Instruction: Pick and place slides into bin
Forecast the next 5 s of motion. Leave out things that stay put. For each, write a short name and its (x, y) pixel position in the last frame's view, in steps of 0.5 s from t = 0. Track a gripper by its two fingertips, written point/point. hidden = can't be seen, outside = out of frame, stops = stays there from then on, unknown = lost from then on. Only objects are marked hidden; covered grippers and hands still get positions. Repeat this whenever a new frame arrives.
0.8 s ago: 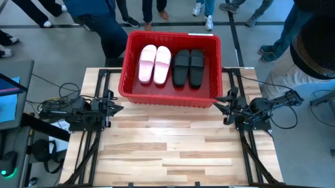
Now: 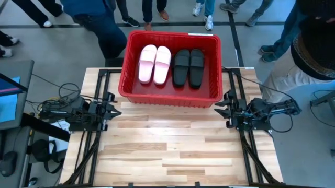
robot's left gripper: (121, 114)/(121, 114) (123, 117)/(123, 117) (125, 116)/(125, 116) (126, 115)/(126, 116) (127, 115)/(127, 116) (128, 116)/(128, 117) stops

